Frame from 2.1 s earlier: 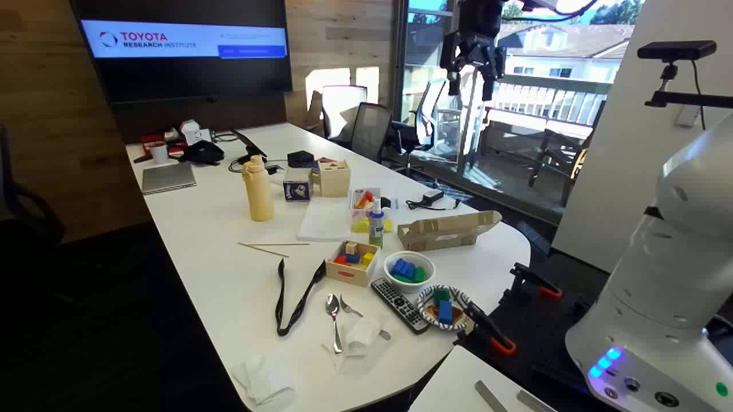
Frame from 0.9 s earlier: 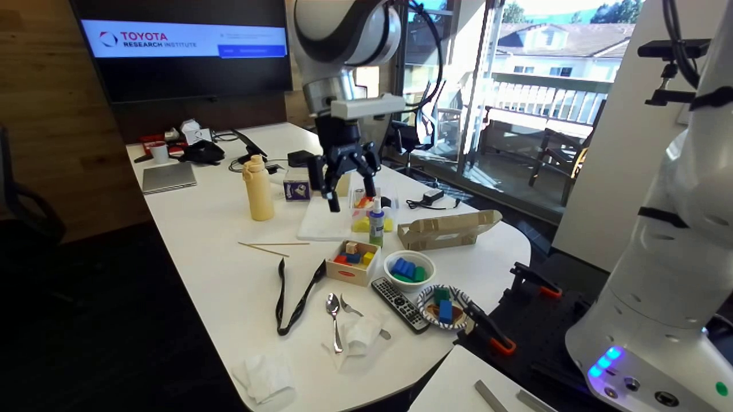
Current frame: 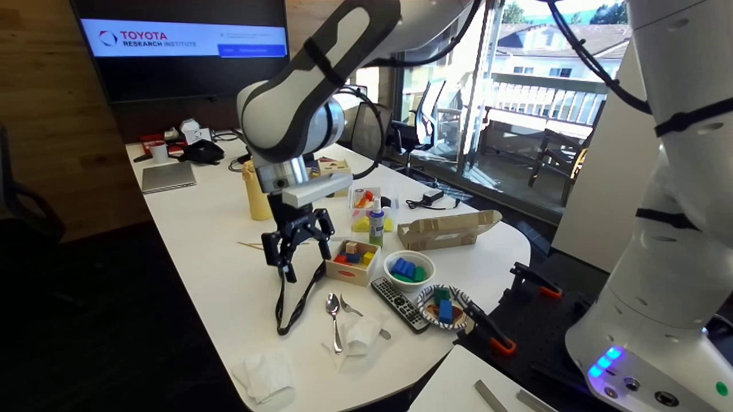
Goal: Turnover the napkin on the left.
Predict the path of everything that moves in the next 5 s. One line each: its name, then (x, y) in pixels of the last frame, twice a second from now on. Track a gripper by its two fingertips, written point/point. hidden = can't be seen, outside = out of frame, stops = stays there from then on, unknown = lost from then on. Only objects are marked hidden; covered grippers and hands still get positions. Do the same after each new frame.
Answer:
white paper napkin: (263, 379) (263, 379) (263, 379) (263, 379) (263, 379) (264, 377) (265, 376) (268, 374) (272, 372) (275, 369) (280, 366)
gripper: (325, 259)/(294, 279) (284, 334)/(248, 364) (271, 346)/(233, 376) (279, 350)/(242, 379) (279, 357)/(242, 387) (283, 357)/(247, 388) (288, 353)/(253, 383) (292, 353)/(257, 382) (298, 353)/(264, 382) (299, 351)/(265, 377) (296, 360)/(277, 373)

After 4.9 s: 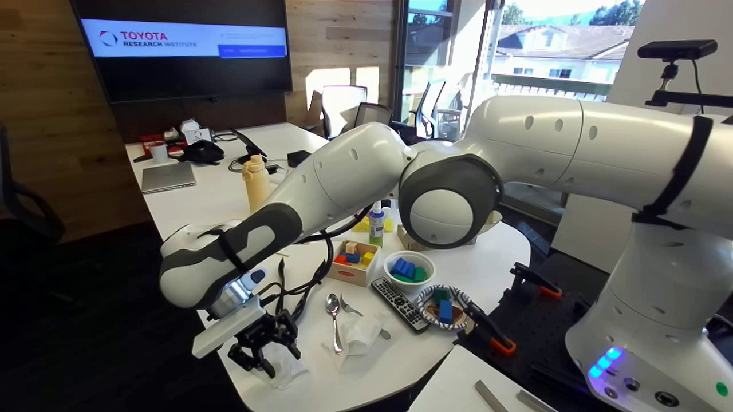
white paper napkin: (279, 366) (283, 366) (277, 363) (267, 359) (257, 355) (257, 356) (266, 354) (295, 351) (306, 351) stops
gripper: (297, 357)/(273, 374) (290, 366)/(286, 369) (283, 366)/(283, 366) (266, 361)/(266, 361) (260, 354)/(260, 354) (261, 356)/(261, 356) (274, 352)/(273, 352) (310, 348)/(308, 348) (345, 337)/(321, 336) (350, 329)/(311, 330) (338, 349)/(296, 352)

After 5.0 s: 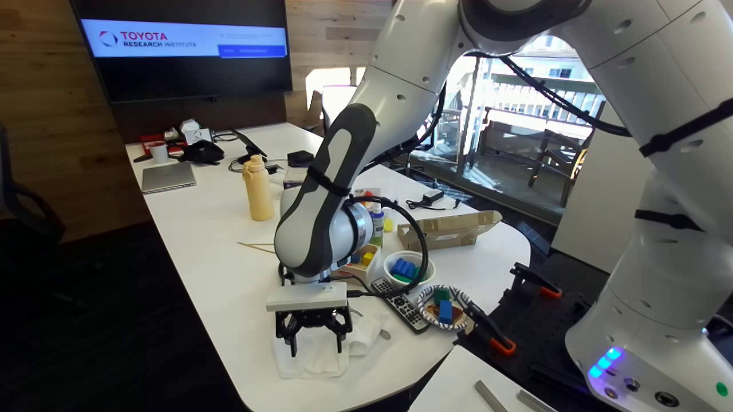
white paper napkin: (310, 353) (310, 353) (310, 353) (310, 353) (310, 355) (307, 358) (302, 361) (299, 358) (297, 352) (296, 347) (296, 341)
gripper: (338, 349)/(296, 352) (340, 359)/(300, 362) (338, 356)/(301, 360) (330, 361)/(304, 364) (318, 364)/(311, 366) (315, 365)/(311, 365) (307, 366)/(306, 366) (300, 360)/(299, 360) (301, 348)/(300, 348) (301, 341)/(300, 341) (297, 331)/(297, 331)

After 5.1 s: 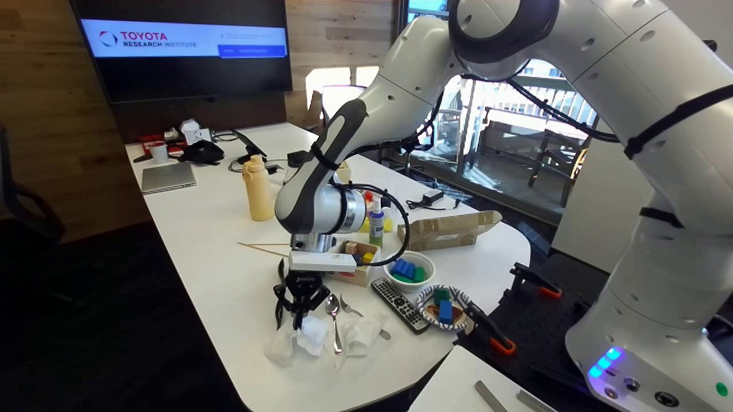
white paper napkin: (295, 340) (294, 335) (302, 341) (299, 352) (294, 360) stops
gripper: (298, 327)/(297, 327) (298, 320)/(298, 320) (306, 326)/(306, 326) (314, 325)/(309, 325) (323, 328)/(295, 334) (331, 328)/(293, 337) (320, 357)/(278, 363) (326, 366)/(286, 362) (339, 353)/(300, 342) (343, 344)/(306, 331) (340, 329)/(305, 316)

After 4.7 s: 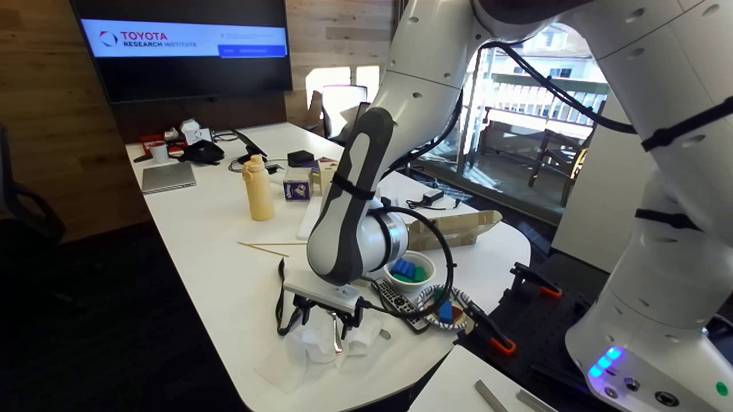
white paper napkin: (294, 360) (294, 360) (292, 362) (290, 364) (288, 366) (286, 368) (284, 370) stops
gripper: (343, 335)/(307, 322) (337, 330)/(302, 318) (336, 339)/(301, 328) (327, 343)/(304, 335) (314, 345)/(312, 344) (312, 347)/(310, 347) (320, 352)/(297, 347) (312, 352)/(303, 350) (314, 356)/(301, 354) (321, 357)/(291, 352) (312, 358)/(300, 356)

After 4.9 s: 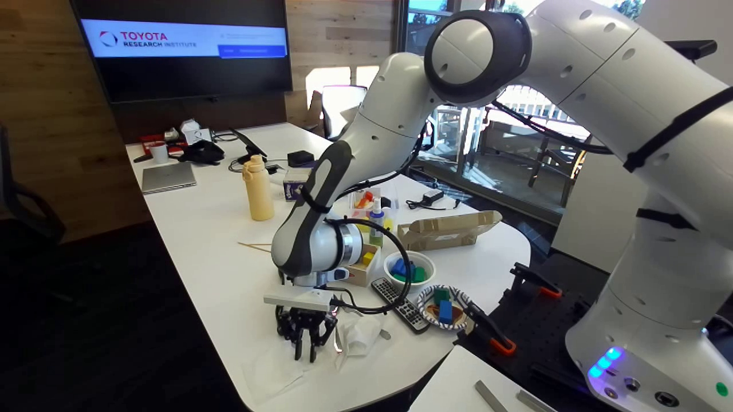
white paper napkin: (281, 371) (280, 373) (280, 375) (286, 370) (296, 360) (297, 346) (289, 321) (306, 318) (318, 322) (318, 329) (308, 334)
gripper: (313, 358)/(299, 356) (304, 358)/(304, 358) (300, 359)/(300, 359) (295, 347)/(295, 347) (310, 329)/(310, 329) (304, 321)/(304, 321) (291, 306)/(291, 306) (303, 296)/(302, 296) (316, 303)/(316, 303) (307, 315)/(306, 315) (290, 329)/(289, 329)

